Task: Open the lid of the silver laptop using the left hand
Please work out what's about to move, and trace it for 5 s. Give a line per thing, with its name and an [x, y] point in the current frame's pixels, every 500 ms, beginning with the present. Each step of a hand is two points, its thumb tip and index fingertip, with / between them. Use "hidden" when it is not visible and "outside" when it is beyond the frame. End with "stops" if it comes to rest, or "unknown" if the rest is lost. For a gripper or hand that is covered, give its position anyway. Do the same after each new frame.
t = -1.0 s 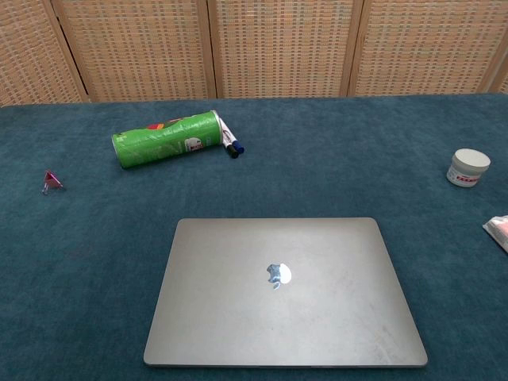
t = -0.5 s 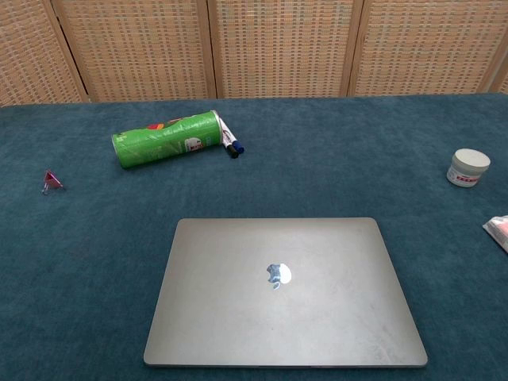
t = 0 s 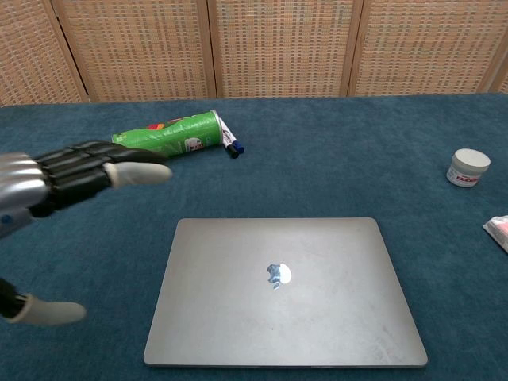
silver laptop: [282, 291] [282, 291] [282, 291] [282, 291] [282, 291] [282, 289] [284, 278] [282, 259] [275, 242] stops
left robot hand: [83, 312]/[170, 174] [200, 361]/[319, 263] [274, 379]/[385, 305] [272, 376]/[384, 298] [279, 375]/[390, 302] [284, 371]/[389, 297] [299, 338]/[388, 270] [296, 258]/[373, 185] [280, 198]/[344, 120] [281, 196]/[344, 121] [282, 194]/[344, 121]
right robot hand: outside outside outside outside outside outside outside outside outside [490, 255]/[411, 253] [421, 281]/[361, 283]

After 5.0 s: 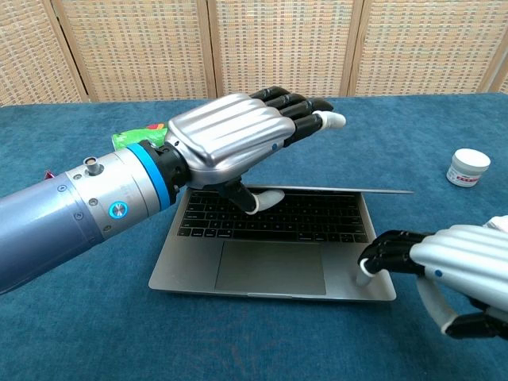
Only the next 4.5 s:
silver laptop: [275, 242] [274, 240] [274, 218] [274, 198] [274, 190] [274, 187] stops
left robot hand: [282, 194]/[344, 121] [277, 190]/[336, 119] [249, 152]/[301, 79] [218, 110]/[262, 42] [222, 92]/[263, 32] [220, 84]/[257, 27] [215, 81]/[248, 29] [200, 73]/[234, 15] [156, 53]/[192, 3] [113, 35]/[147, 0]
right robot hand: [421, 281]/[361, 283] [414, 301]/[362, 302] [426, 300]/[375, 302] [430, 297]/[378, 301] [430, 297]/[379, 300] [429, 301]/[377, 302] [432, 302]/[379, 304] [430, 299]/[378, 300] [446, 265]/[387, 264] [465, 219]/[400, 218]

